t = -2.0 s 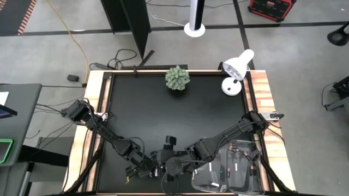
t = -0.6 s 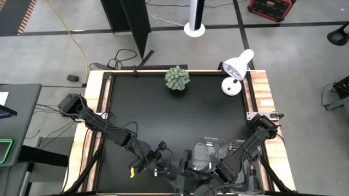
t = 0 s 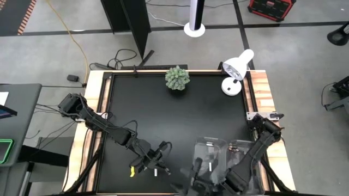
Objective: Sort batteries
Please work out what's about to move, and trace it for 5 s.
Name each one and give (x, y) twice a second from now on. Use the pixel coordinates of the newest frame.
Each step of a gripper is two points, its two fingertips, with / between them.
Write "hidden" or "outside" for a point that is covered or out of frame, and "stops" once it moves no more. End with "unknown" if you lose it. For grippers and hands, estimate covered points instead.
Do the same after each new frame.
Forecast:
white and black battery: (168, 172) (178, 170) (182, 179) (187, 173) (193, 166) hidden hidden hidden hidden hidden hidden
left gripper: (167, 173)/(168, 170) (177, 170)/(178, 168) (179, 179)/(182, 177) (185, 173)/(188, 171) (191, 167)/(193, 165) (201, 168)/(202, 166) (205, 177)/(207, 175) (207, 180)/(209, 177) (201, 180)/(206, 175) (188, 165)/(191, 159) (145, 156)/(148, 151)
right gripper: (170, 187)/(171, 184) (178, 189)/(178, 187) (178, 189)/(178, 187) (177, 187)/(177, 185) (175, 185)/(176, 183) (175, 184)/(176, 182) (175, 184)/(176, 182) (175, 184)/(176, 182) (176, 186)/(177, 184) stops

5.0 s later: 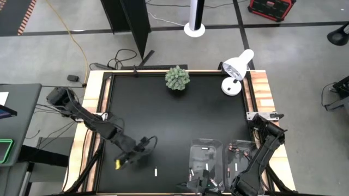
white and black battery: (156, 171) hidden hidden hidden hidden hidden (154, 189) (155, 188) (173, 176) (191, 174) hidden
left gripper: (145, 156)/(148, 151) (148, 164)/(153, 159) (152, 171)/(158, 167) (154, 173)/(159, 171) (154, 173)/(158, 171) (154, 177)/(157, 177) (153, 185)/(155, 185) (154, 187)/(157, 187) (171, 176)/(173, 174) (189, 175)/(191, 173) (196, 180)/(198, 177)

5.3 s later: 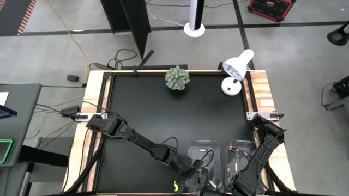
left gripper: (198, 183)/(201, 181) (192, 173)/(195, 170) (186, 163)/(189, 159) (164, 147)/(166, 144) (142, 132)/(143, 130) (136, 128)/(136, 127) (134, 127)/(134, 125) (133, 123)/(133, 122) (133, 123)/(133, 122) (135, 126)/(135, 125) (135, 126)/(135, 125)
right gripper: (176, 183)/(176, 181) (177, 186)/(177, 184) (178, 188)/(178, 186) (164, 170)/(165, 167) (151, 151)/(151, 147) (169, 132)/(169, 129) (193, 118)/(193, 117) (208, 116)/(208, 115) (212, 117)/(212, 116) (218, 116)/(218, 115) (218, 116)/(218, 115)

